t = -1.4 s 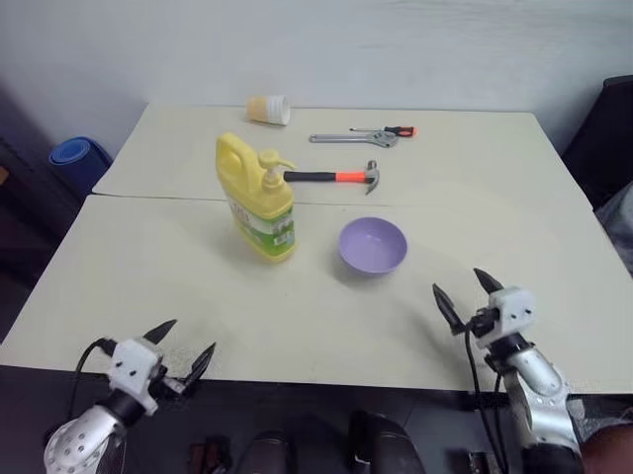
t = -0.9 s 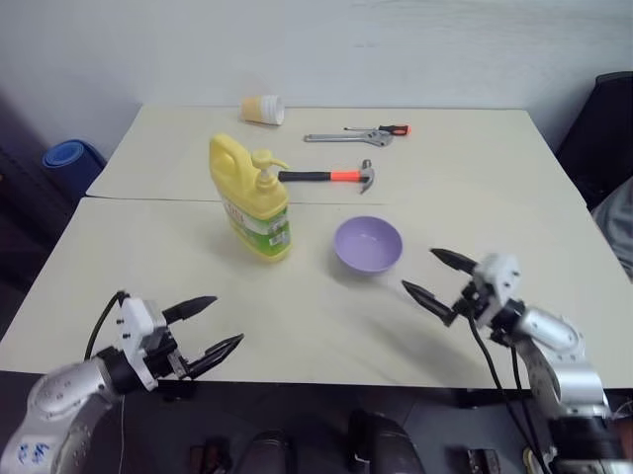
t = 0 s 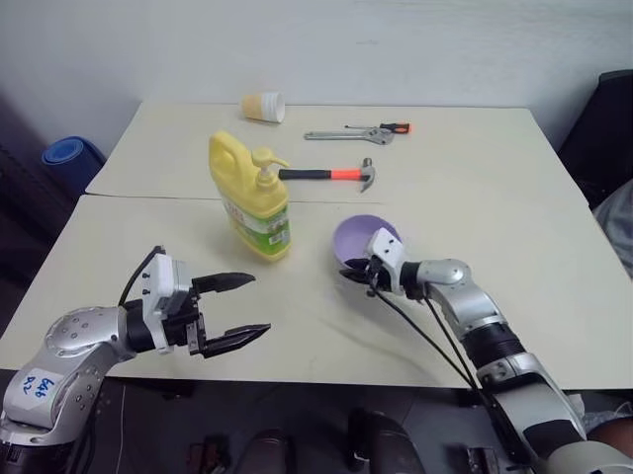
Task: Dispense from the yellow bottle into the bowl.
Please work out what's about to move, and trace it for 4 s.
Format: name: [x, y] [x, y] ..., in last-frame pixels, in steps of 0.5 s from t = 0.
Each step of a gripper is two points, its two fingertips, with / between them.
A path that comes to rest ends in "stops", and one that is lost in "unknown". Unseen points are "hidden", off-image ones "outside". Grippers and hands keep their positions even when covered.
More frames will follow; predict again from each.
purple bowl: [366, 245] [348, 213] [329, 190] [321, 182] [319, 181] [319, 182] [319, 184] [333, 188] [366, 197]
left gripper: [256, 278]/[271, 325] [222, 165]/[239, 196] [255, 106]/[262, 115] [274, 117]/[278, 122] [281, 130]/[285, 135] [284, 134]/[288, 139] [285, 139]/[289, 144] [281, 134]/[285, 138] [259, 105]/[264, 110]
right gripper: [339, 272]/[344, 262] [334, 244]/[338, 235] [314, 222]/[318, 212] [306, 212]/[311, 201] [305, 209]/[310, 199] [303, 209]/[309, 199] [303, 211]/[309, 200] [316, 214]/[322, 203] [346, 220]/[352, 210]

